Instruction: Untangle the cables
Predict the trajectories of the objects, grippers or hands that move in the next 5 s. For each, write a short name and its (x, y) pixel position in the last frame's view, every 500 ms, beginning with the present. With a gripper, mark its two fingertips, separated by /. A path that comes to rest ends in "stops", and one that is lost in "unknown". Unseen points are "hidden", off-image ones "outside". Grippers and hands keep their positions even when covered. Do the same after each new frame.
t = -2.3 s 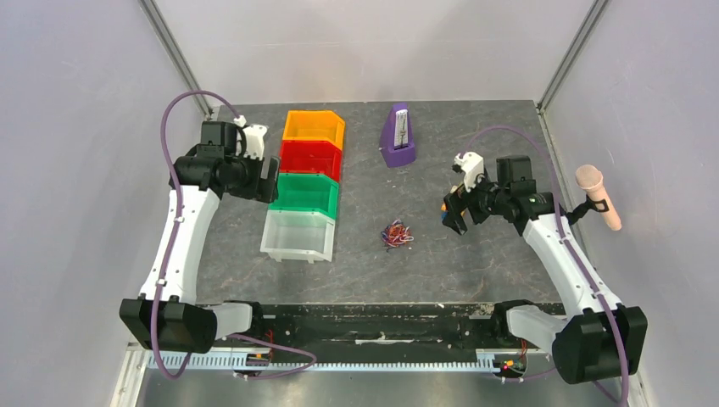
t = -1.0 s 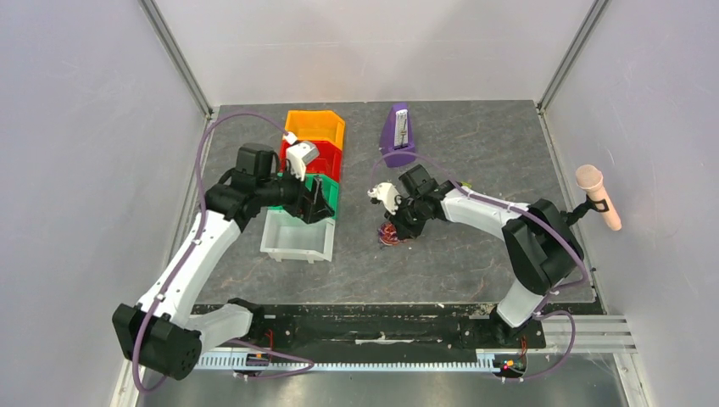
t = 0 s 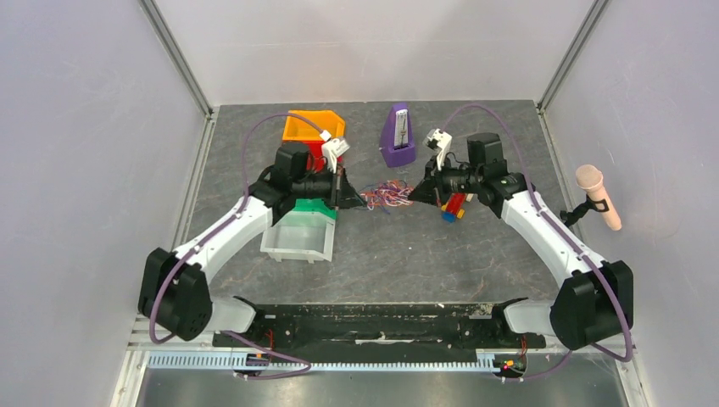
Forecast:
tangled multicolored cable bundle: (386, 195) (379, 208) (371, 222) (370, 224) (372, 213) (369, 220) (368, 227) (378, 211) (388, 199) (383, 192) (375, 186)
white cable: (386, 196) (379, 211) (372, 226) (371, 228) (372, 217) (366, 223) (362, 230) (369, 211) (379, 198) (372, 196) (360, 190)
thin red cable: (386, 195) (379, 208) (371, 222) (370, 224) (372, 213) (369, 220) (368, 227) (378, 211) (388, 199) (385, 192) (379, 184)
robot's left gripper: (366, 203)/(366, 203) (347, 202)/(347, 202) (364, 209)/(364, 209) (373, 195)/(373, 195) (372, 194)/(372, 194) (368, 202)/(368, 202) (364, 212)/(364, 212) (348, 207)/(356, 227) (354, 179)/(365, 193) (378, 188)/(378, 188) (349, 188)/(349, 188)
robot's right gripper: (409, 195)/(410, 195) (429, 190)/(430, 189) (422, 208)/(435, 193) (389, 231)/(401, 214) (384, 222)/(391, 217) (378, 228)/(388, 208) (370, 233)/(373, 229) (392, 196)/(392, 196) (390, 197)/(390, 196) (397, 187)/(398, 186) (433, 171)/(434, 171)

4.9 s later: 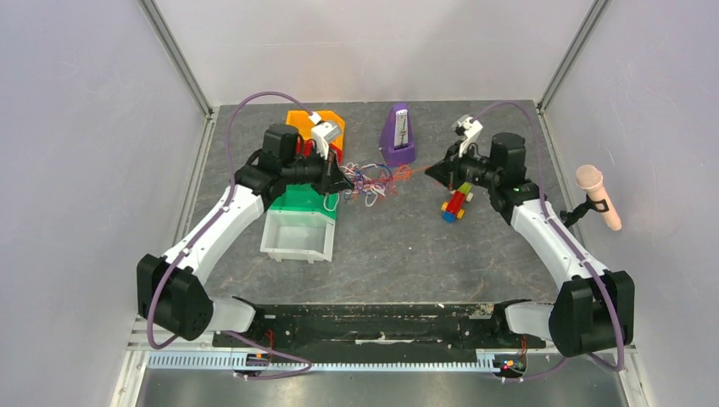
tangled multicolored cable bundle: (374, 181) (377, 201) (389, 198) (409, 193) (439, 193) (399, 211) (401, 220) (403, 229) (402, 219) (393, 204) (416, 208)
white cable: (358, 186) (364, 204) (373, 200) (393, 192) (428, 189) (383, 216) (386, 223) (389, 229) (387, 217) (381, 203) (380, 198)
thin red cable: (379, 180) (380, 199) (390, 198) (409, 193) (439, 193) (399, 211) (398, 220) (398, 228) (397, 218) (389, 202) (408, 205)
robot's left gripper: (353, 185)/(353, 185) (361, 204)/(361, 204) (374, 201)/(374, 202) (343, 198)/(343, 198) (357, 207)/(363, 213) (352, 193)/(364, 207) (348, 207)/(356, 224) (349, 207)/(359, 221) (351, 211)/(364, 219) (352, 202)/(365, 206) (346, 198)/(346, 198)
robot's right gripper: (427, 169)/(428, 169) (417, 189)/(431, 172) (397, 192)/(397, 192) (443, 172)/(443, 172) (440, 180)/(441, 180) (412, 191)/(412, 191) (420, 223)/(434, 206) (404, 229)/(414, 215) (403, 204)/(404, 203) (398, 199)/(398, 198) (419, 198)/(420, 198)

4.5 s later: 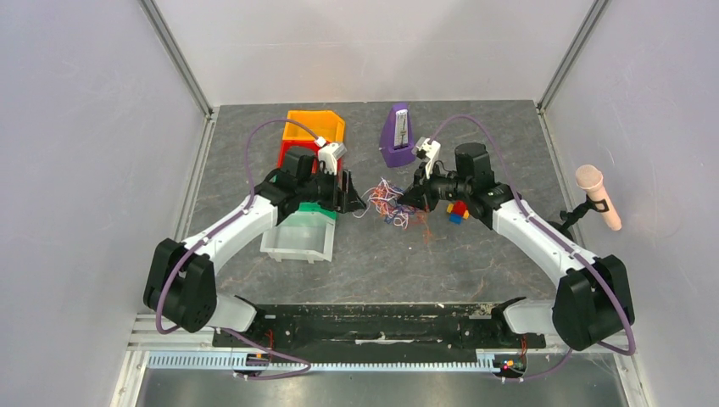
tangled multicolored cable bundle: (393, 203) (416, 208) (431, 211) (434, 212) (436, 214) (439, 214) (437, 210) (430, 206) stops
white cable: (381, 202) (379, 198) (367, 183) (337, 154) (307, 125) (271, 104) (222, 97) (222, 93) (285, 116) (277, 156) (302, 183)
thin red cable: (389, 201) (409, 205) (422, 208) (423, 207) (424, 207) (423, 206) (421, 203) stops
robot's left gripper: (352, 202)/(365, 206) (346, 197)/(346, 197) (321, 160)/(321, 160) (263, 78)/(263, 78) (197, 11)/(197, 11) (144, 4)/(144, 4) outside outside (206, 11)/(206, 11) (237, 83)/(237, 83) (240, 98)/(240, 98)
robot's right gripper: (398, 199)/(398, 198) (420, 199)/(420, 198) (438, 212)/(439, 211) (442, 214)/(442, 213) (443, 214)/(444, 213) (451, 212)/(452, 211) (453, 211)/(454, 210) (435, 207)/(443, 199) (428, 214)/(447, 196) stops

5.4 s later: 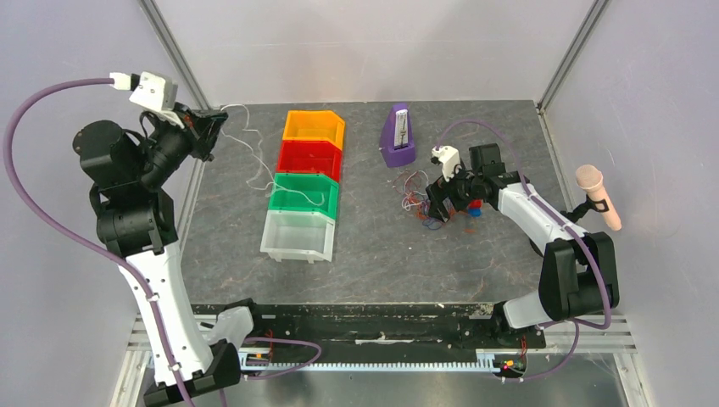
white cable: (261, 162) (263, 172) (266, 183) (261, 184) (254, 147) (270, 169) (307, 211) (300, 223) (311, 241) (311, 237) (269, 152)
robot's left gripper: (225, 111)/(225, 111) (219, 118)/(219, 118) (216, 111)/(216, 111) (221, 122)/(221, 122) (196, 84)/(196, 84) (215, 89)/(215, 89) (249, 147)/(249, 147) (264, 162)/(264, 162) (276, 195)/(276, 195) (244, 129)/(244, 129) (228, 110)/(228, 110)

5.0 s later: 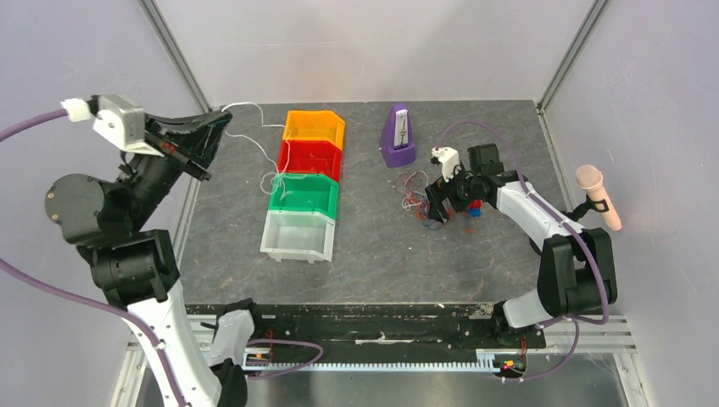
tangled multicolored cable bundle: (428, 206) (428, 206) (428, 206) (428, 206) (428, 206) (428, 206) (428, 206) (428, 206) (427, 206) (418, 206) (400, 210)
white cable: (268, 152) (272, 164) (267, 162) (276, 193) (292, 217) (293, 234) stops
thin red cable: (418, 199) (418, 199) (418, 199) (418, 199) (418, 199) (418, 199) (418, 199) (418, 199) (418, 199) (409, 201) (390, 208)
robot's left gripper: (227, 107)/(227, 107) (225, 113)/(225, 113) (217, 107)/(217, 107) (237, 143)/(237, 143) (261, 192)/(261, 192) (261, 219)/(261, 219) (276, 222)/(276, 222) (289, 234)/(292, 239) (283, 196)/(299, 216) (309, 192)/(322, 204) (337, 207)/(346, 219)
robot's right gripper: (429, 215)/(448, 198) (429, 216)/(449, 198) (429, 216)/(449, 198) (429, 216)/(449, 198) (430, 219)/(449, 201) (430, 220)/(449, 202) (430, 222)/(449, 204) (430, 225)/(449, 207) (433, 218)/(452, 200) (429, 218)/(436, 212) (408, 215)/(408, 215)

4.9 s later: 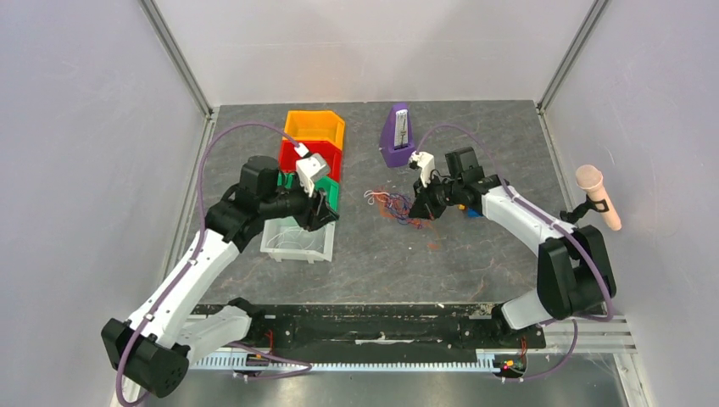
tangled multicolored cable bundle: (400, 208) (399, 222) (401, 232) (395, 226) (394, 228) (404, 218) (423, 221) (430, 224) (430, 209) (431, 211) (429, 219)
thin red cable: (391, 206) (390, 218) (392, 228) (385, 223) (380, 225) (379, 217) (379, 205) (366, 170) (343, 111) (336, 114) (342, 147)
robot's left gripper: (331, 205)/(339, 215) (360, 204)/(368, 215) (355, 189)/(366, 205) (323, 217)/(332, 238) (341, 209)/(347, 230) (351, 216)/(351, 216) (330, 192)/(330, 192) (317, 122)/(317, 122) (287, 36)/(287, 36) (286, 71)/(286, 71) (309, 132)/(309, 132)
robot's right gripper: (410, 214)/(410, 214) (409, 228)/(410, 228) (413, 237)/(413, 237) (407, 232)/(407, 232) (405, 235)/(405, 235) (408, 231)/(408, 230) (435, 221)/(436, 221) (444, 248)/(451, 242) (447, 238)/(452, 233) (449, 241)/(456, 235) (419, 206)/(431, 184)

